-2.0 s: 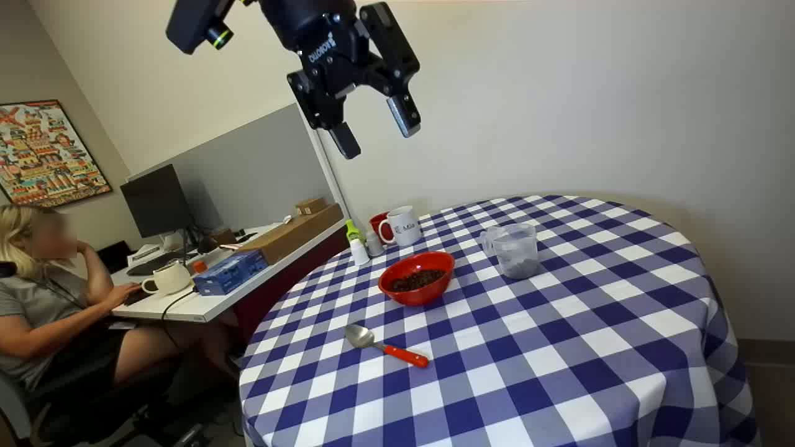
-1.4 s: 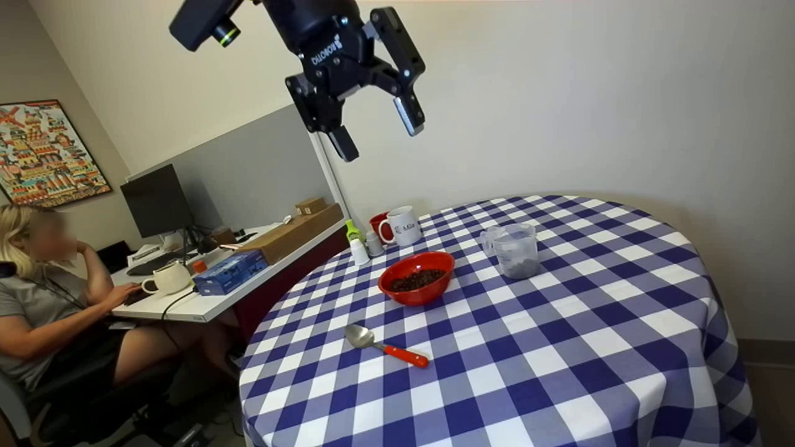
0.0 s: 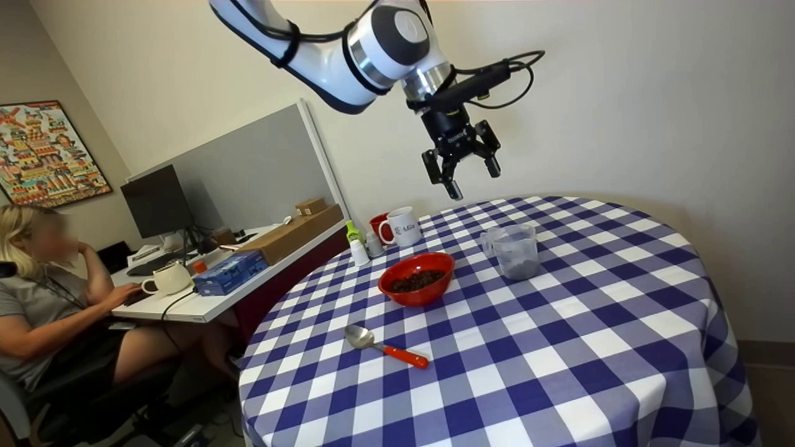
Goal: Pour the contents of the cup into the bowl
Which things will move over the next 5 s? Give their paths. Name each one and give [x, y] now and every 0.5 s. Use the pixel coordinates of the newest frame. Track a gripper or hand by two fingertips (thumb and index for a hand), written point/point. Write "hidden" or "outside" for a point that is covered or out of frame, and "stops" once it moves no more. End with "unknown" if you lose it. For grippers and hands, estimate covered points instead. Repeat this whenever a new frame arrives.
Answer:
clear plastic measuring cup: [513, 251] [513, 251] [513, 251] [513, 251] [513, 250] [506, 245] [482, 209] [437, 225] [395, 241] [350, 239] [332, 223]
human hand on the left: [71, 253]/[66, 242] [71, 253]/[66, 242] [71, 253]/[66, 242] [71, 253]/[66, 242] [71, 253]/[66, 242] [71, 253]/[66, 242] [71, 253]/[66, 242] [71, 253]/[66, 242] [71, 253]/[66, 242] [68, 254]/[64, 242] [52, 257]/[57, 240]
gripper: [495, 176]/[461, 198] [509, 194]/[479, 212] [514, 212]/[485, 229] [508, 225]/[484, 239] [497, 234]/[489, 239] [493, 231]/[485, 236] [468, 192]/[459, 196] [411, 192]/[401, 193] [383, 221]/[374, 221] [337, 220]/[328, 218] [328, 205]/[320, 202]

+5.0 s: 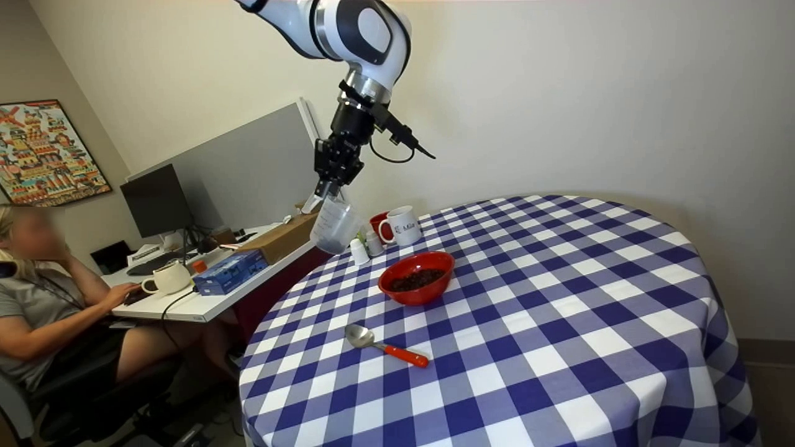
clear plastic measuring cup: [332, 223] [341, 223] [350, 223] [357, 220] [363, 214] [369, 207] [371, 201] [371, 192] [365, 187] [361, 190] [361, 196]
human hand on the left: [52, 257]/[57, 240] [50, 261]/[56, 247] [47, 265]/[55, 255] [44, 267]/[51, 259] [40, 266]/[45, 259] [36, 266]/[40, 259] stops
gripper: [328, 205]/[320, 202] [339, 204]/[331, 202] [341, 204]/[333, 202] [359, 206]/[351, 205] [356, 195]/[348, 194] [372, 187]/[364, 186] [375, 187]/[368, 186] [382, 174]/[375, 171] [380, 168]/[373, 164] [374, 174]/[368, 169] [377, 181]/[371, 175]

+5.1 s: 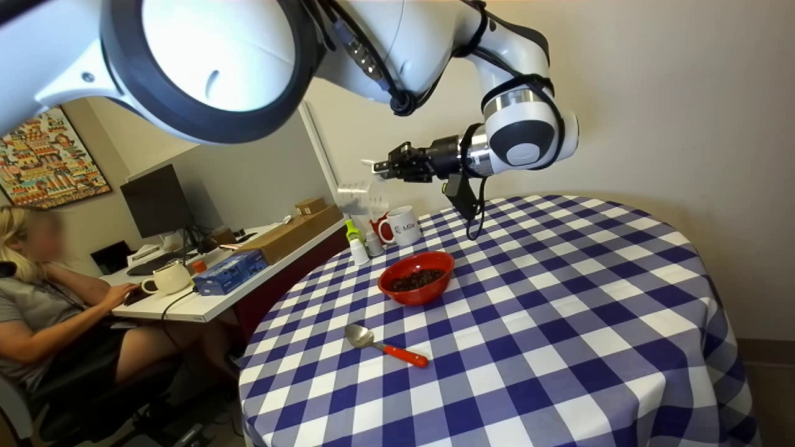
clear plastic measuring cup: [361, 196] [359, 191] [358, 189] [357, 184] [356, 179] [355, 174] [354, 172] [353, 173] [350, 178] [349, 189] [347, 199]
gripper: [377, 181]/[371, 176] [375, 180]/[370, 174] [375, 178]/[370, 172] [376, 174]/[371, 167] [376, 170]/[371, 163] [375, 165]/[371, 158] [375, 164]/[371, 156] [374, 164]/[370, 156] [370, 167]/[365, 159] [362, 173]/[357, 165] [356, 185]/[349, 178]

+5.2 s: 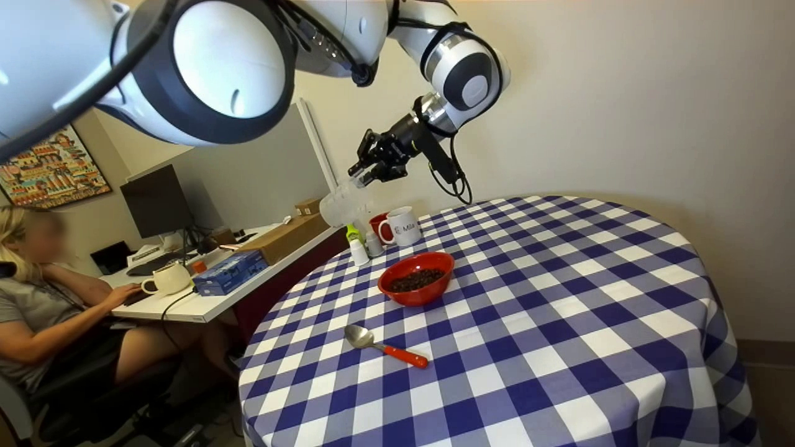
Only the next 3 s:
clear plastic measuring cup: [347, 204] [369, 208] [417, 204] [493, 205] [506, 217] [513, 231] [519, 241]
gripper: [356, 189]/[348, 182] [371, 193]/[362, 189] [415, 186]/[405, 186] [482, 185]/[472, 189] [505, 212]/[496, 216] [510, 222]/[495, 228] [487, 195]/[456, 206]

